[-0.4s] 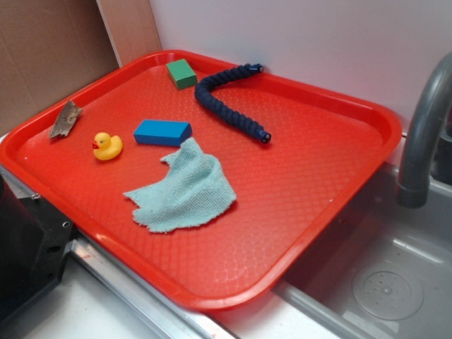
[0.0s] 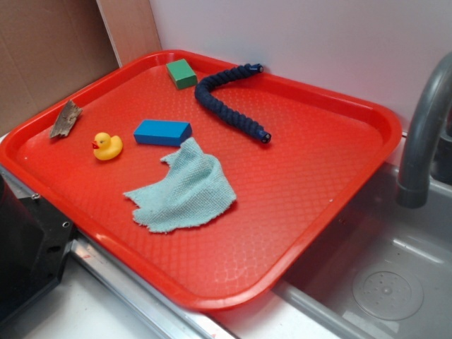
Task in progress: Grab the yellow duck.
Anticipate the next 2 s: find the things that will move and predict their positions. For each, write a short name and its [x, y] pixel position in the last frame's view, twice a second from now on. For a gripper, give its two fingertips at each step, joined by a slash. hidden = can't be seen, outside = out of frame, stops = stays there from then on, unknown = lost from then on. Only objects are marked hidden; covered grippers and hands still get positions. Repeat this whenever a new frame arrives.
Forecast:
yellow rubber duck: [107, 146] [107, 146] [107, 146] [106, 144] [99, 133]
robot's right gripper: outside [32, 61]/[64, 67] [64, 111]/[92, 123] [100, 135]/[125, 152] [110, 144]/[129, 157]

